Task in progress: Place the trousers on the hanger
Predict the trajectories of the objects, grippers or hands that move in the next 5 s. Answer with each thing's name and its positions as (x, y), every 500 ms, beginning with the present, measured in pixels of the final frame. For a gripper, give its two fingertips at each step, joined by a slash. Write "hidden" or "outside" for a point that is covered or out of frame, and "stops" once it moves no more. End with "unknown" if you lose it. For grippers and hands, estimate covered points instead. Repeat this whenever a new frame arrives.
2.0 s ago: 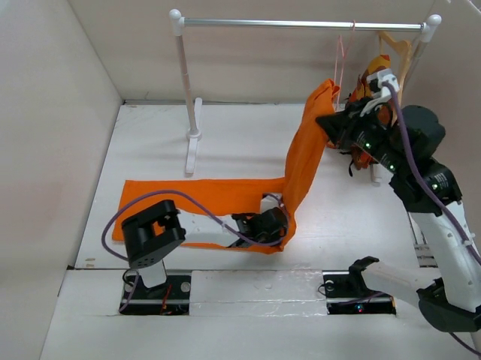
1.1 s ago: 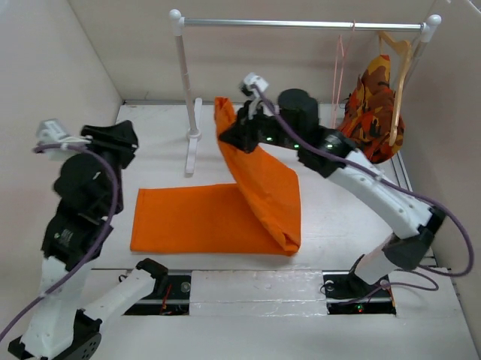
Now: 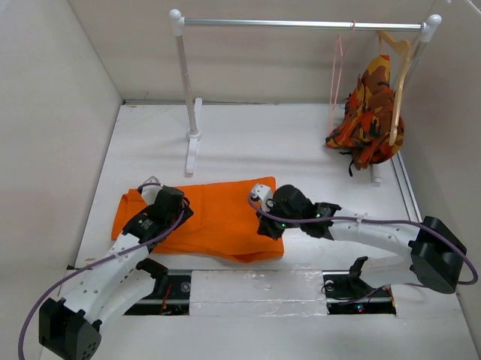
pink wire hanger: (337, 79) (337, 79) (337, 79) (337, 79) (328, 75) (328, 112) (322, 143) (310, 159) (289, 201) (284, 224) (279, 228)
robot's left gripper: (175, 218)/(187, 209) (186, 217)/(197, 209) (218, 173)/(221, 172) (216, 186)/(227, 183) (219, 176)/(236, 172) (271, 128)/(292, 128) (301, 134)/(320, 133) (313, 140)/(315, 139) (292, 184)/(294, 183) (280, 206)/(282, 206) (270, 214)/(271, 214)
robot's right gripper: (257, 232)/(257, 232) (273, 231)/(274, 230) (344, 90)/(359, 83) (327, 97)/(341, 91) (343, 91)/(343, 91) (353, 114)/(353, 114) (329, 160)/(329, 160) (319, 168)/(320, 168) (316, 193)/(320, 189) (288, 209)/(290, 207) (271, 224)/(279, 217)

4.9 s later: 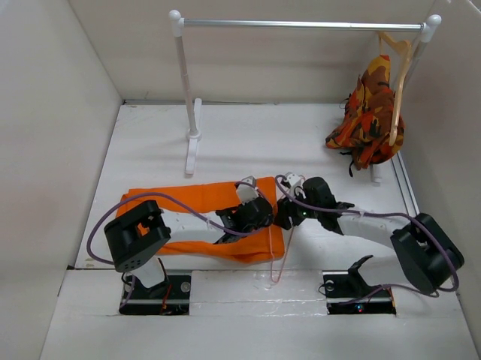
orange trousers: (206, 220) (216, 221) (232, 220) (242, 220) (245, 219) (249, 218) (254, 211) (268, 184) (269, 191) (270, 183) (295, 152)
pink wire hanger: (280, 229) (272, 222) (253, 216) (240, 214) (236, 214) (237, 208) (244, 192) (266, 156) (271, 159) (274, 151) (300, 113)
robot's left gripper: (271, 214)/(272, 214) (262, 210)/(264, 209) (241, 205)/(243, 204) (228, 203)/(230, 202) (223, 202)/(225, 201) (230, 191)/(232, 190) (239, 174)/(241, 173) (269, 136)/(272, 137) (277, 138)/(279, 139) (277, 135)/(279, 136) (252, 100)/(282, 101)
robot's right gripper: (272, 222)/(281, 215) (273, 219)/(273, 219) (296, 216)/(296, 216) (307, 218)/(307, 218) (310, 216)/(310, 216) (311, 218)/(311, 218) (310, 214)/(317, 211) (299, 166)/(313, 150) (255, 169)/(266, 159) (257, 167)/(257, 167) (285, 130)/(285, 130)

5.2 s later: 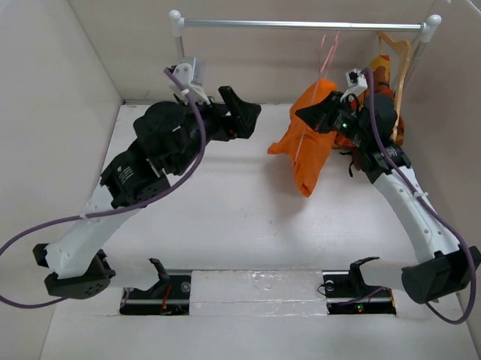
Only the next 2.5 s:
orange trousers: (308, 137) (308, 119) (309, 118) stops
pink wire hanger: (314, 94) (317, 76) (318, 74) (321, 76) (322, 78) (323, 83)
robot's left gripper: (230, 105)/(260, 106) (233, 151)/(260, 152) (231, 157)/(257, 157) (230, 157)/(257, 157) (210, 137)/(245, 133) (168, 164)/(197, 154)
robot's right gripper: (297, 110)/(297, 110) (304, 83)/(304, 83) (303, 84)/(303, 84) (307, 80)/(317, 84) (338, 73)/(361, 74) (343, 162)/(372, 148)

